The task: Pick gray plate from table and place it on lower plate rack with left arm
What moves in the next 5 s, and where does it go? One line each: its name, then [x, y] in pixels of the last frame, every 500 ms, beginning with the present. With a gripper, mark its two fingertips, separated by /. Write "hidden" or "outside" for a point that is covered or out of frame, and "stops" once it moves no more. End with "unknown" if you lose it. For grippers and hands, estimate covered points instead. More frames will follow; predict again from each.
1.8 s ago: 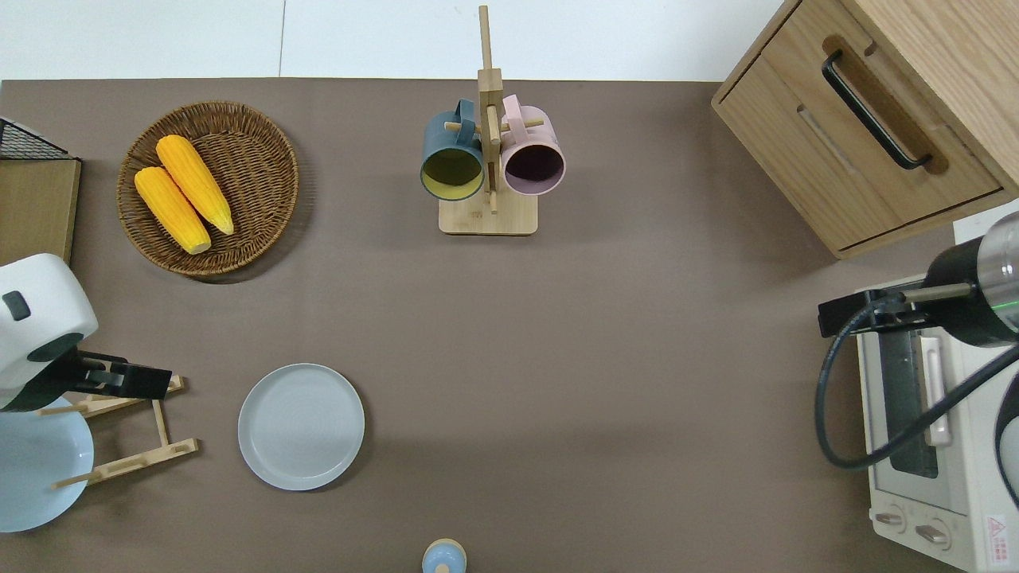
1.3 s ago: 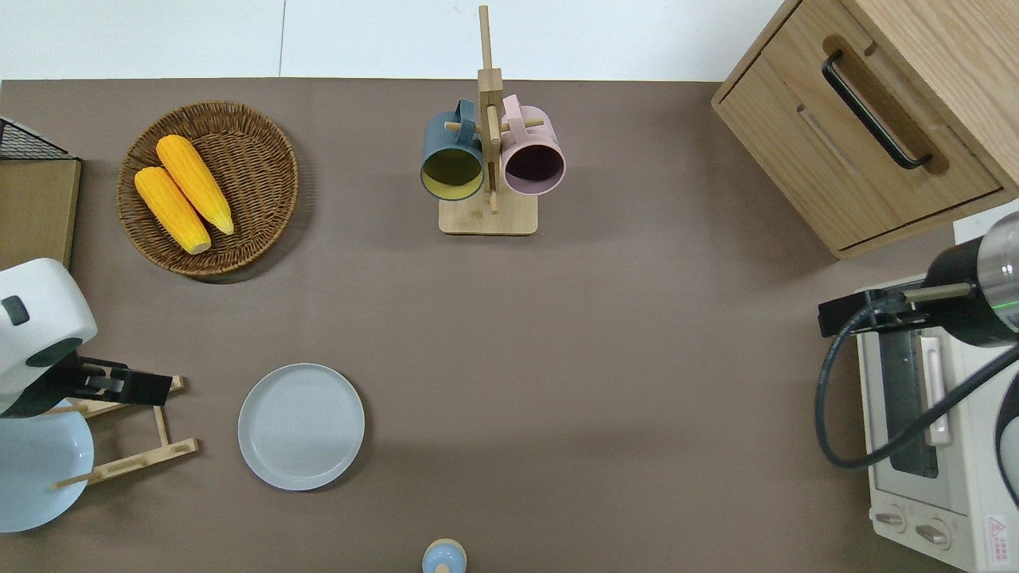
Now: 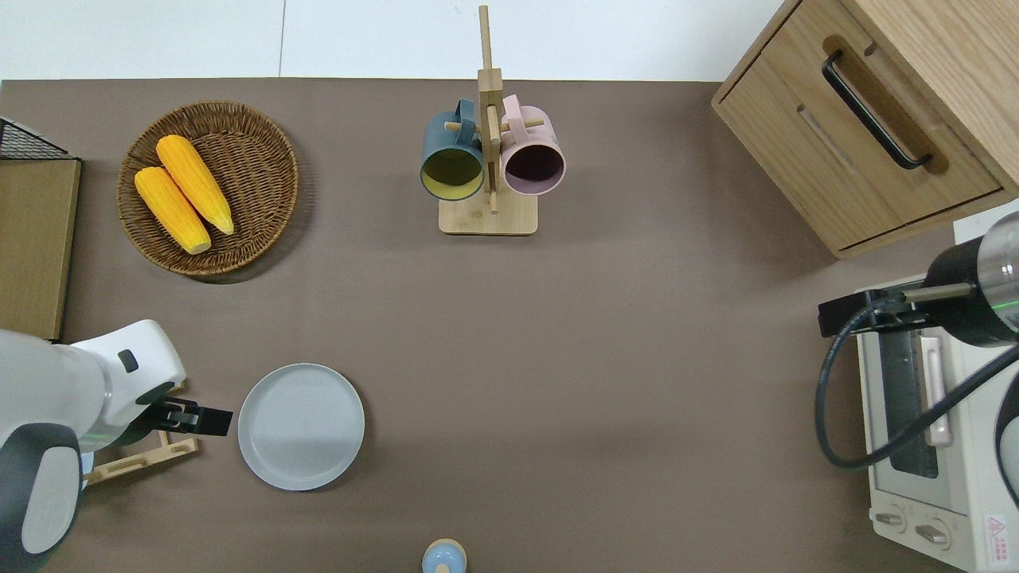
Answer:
gray plate: [301, 427] [301, 427] [301, 427] [301, 427] [301, 427] [307, 424] [312, 422] [311, 418] [301, 411] [278, 412] [247, 417]
robot's left gripper: [220, 423]/[149, 411] [241, 425]/[176, 415] [256, 425]/[194, 415] [274, 413]/[218, 404] [278, 410]/[224, 402] [268, 407]/[251, 405] [266, 406]/[262, 406] [262, 405]/[259, 405] [246, 396]/[243, 396] [216, 399]/[213, 399] [178, 401]/[174, 401]

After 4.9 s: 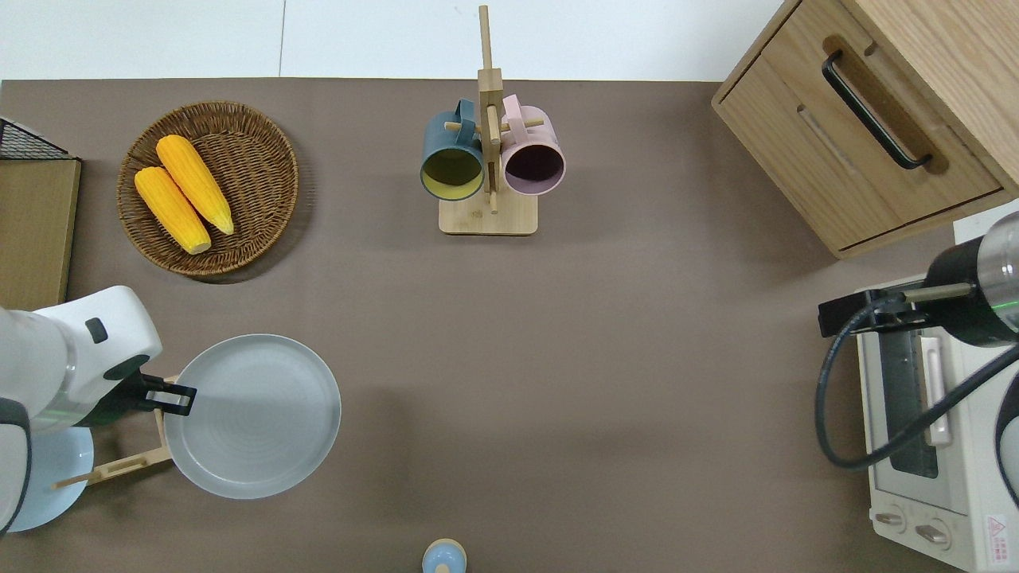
gray plate: [253, 415] [204, 424] [129, 429] [61, 436] [40, 436] [53, 425] [59, 415] [63, 410] [73, 413] [80, 419] [87, 424]
robot's left gripper: [182, 401]/[179, 401] [131, 413]/[128, 412] [39, 433]/[34, 433] outside outside outside outside outside [18, 439]/[14, 441] [18, 449]/[14, 450] [24, 455]/[20, 457]

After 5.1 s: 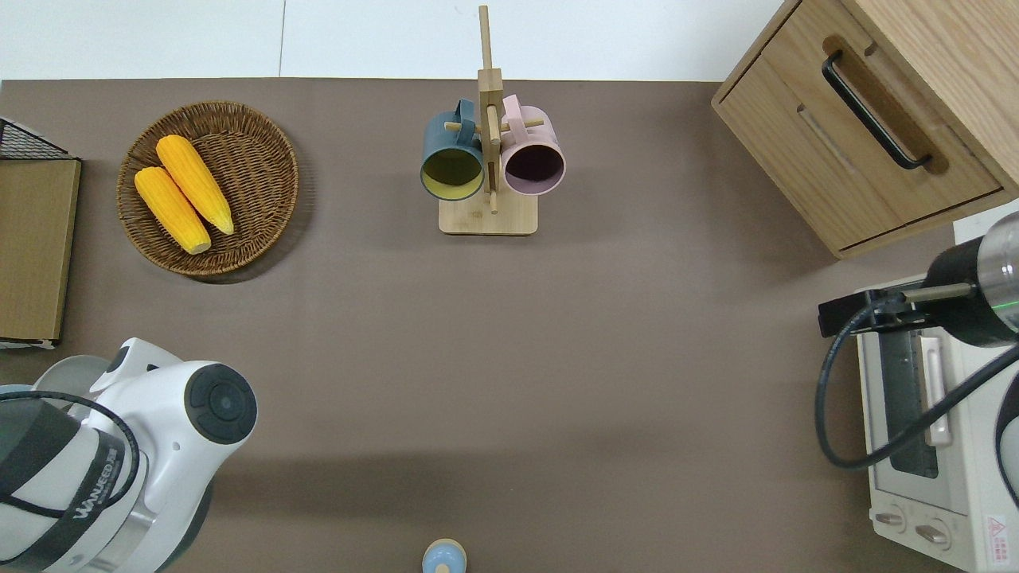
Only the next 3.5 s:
gray plate: [89, 425] [104, 425] [116, 422] [120, 428] [121, 430] hidden hidden [121, 430]
robot's left gripper: [27, 456]/[23, 457] [48, 457]/[44, 458] [63, 448]/[60, 450] [86, 441]/[39, 457] [117, 433]/[32, 453] [166, 396]/[72, 409] [206, 371]/[115, 391] [240, 369]/[152, 378]

